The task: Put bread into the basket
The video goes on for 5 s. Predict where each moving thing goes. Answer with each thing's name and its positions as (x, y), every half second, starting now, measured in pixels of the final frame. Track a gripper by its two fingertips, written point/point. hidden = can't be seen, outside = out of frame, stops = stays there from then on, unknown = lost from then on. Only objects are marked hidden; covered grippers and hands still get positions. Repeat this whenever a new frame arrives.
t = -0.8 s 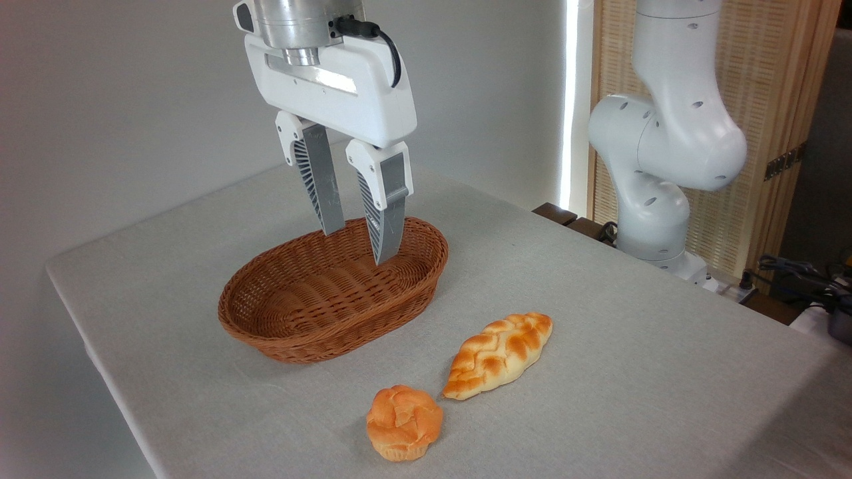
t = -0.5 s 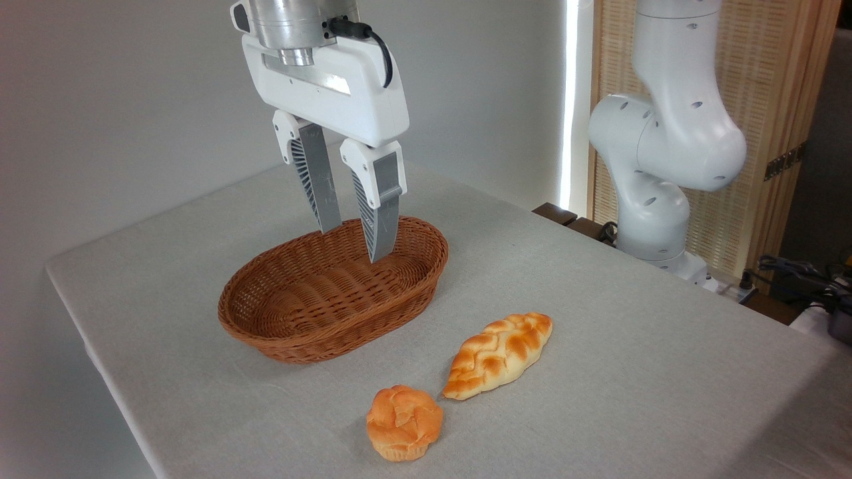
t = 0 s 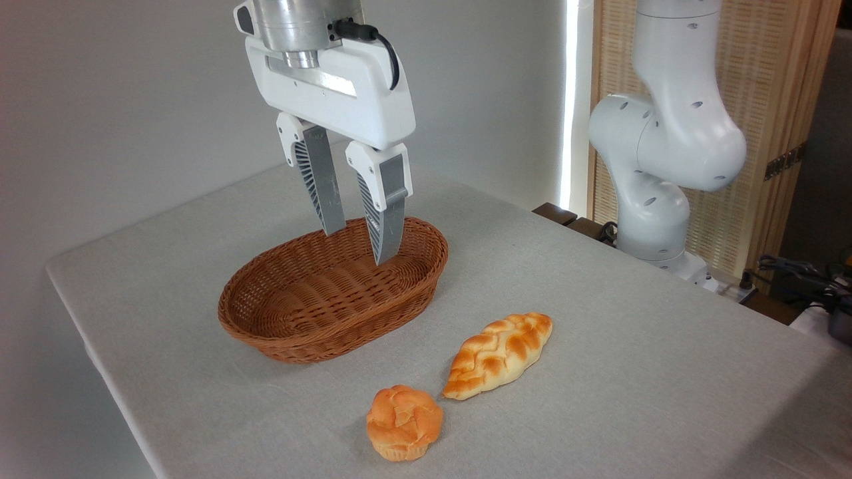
long braided bread: (498, 354) (498, 354) (499, 354) (500, 355) (501, 355) (500, 355) (499, 354) (450, 334) (389, 308) (328, 283) (312, 295)
robot gripper: (335, 230)/(386, 261) (346, 241)/(397, 273) (389, 271)/(436, 301) (432, 301)/(476, 330) (475, 331)/(515, 358) (479, 332)/(512, 355) (484, 332)/(508, 352) (439, 311)/(458, 329) (382, 285)/(397, 300) (324, 258)/(336, 272) (307, 267)/(318, 279)

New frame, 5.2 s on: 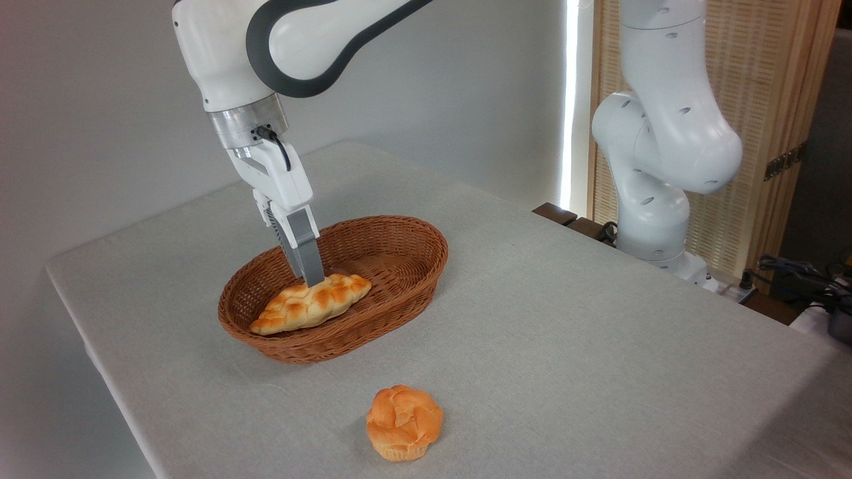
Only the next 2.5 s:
robot gripper: (304, 274)/(315, 286) (286, 243)/(320, 266) (320, 209)/(365, 241) (314, 209)/(357, 242) (311, 215)/(353, 247) (308, 221)/(350, 253)

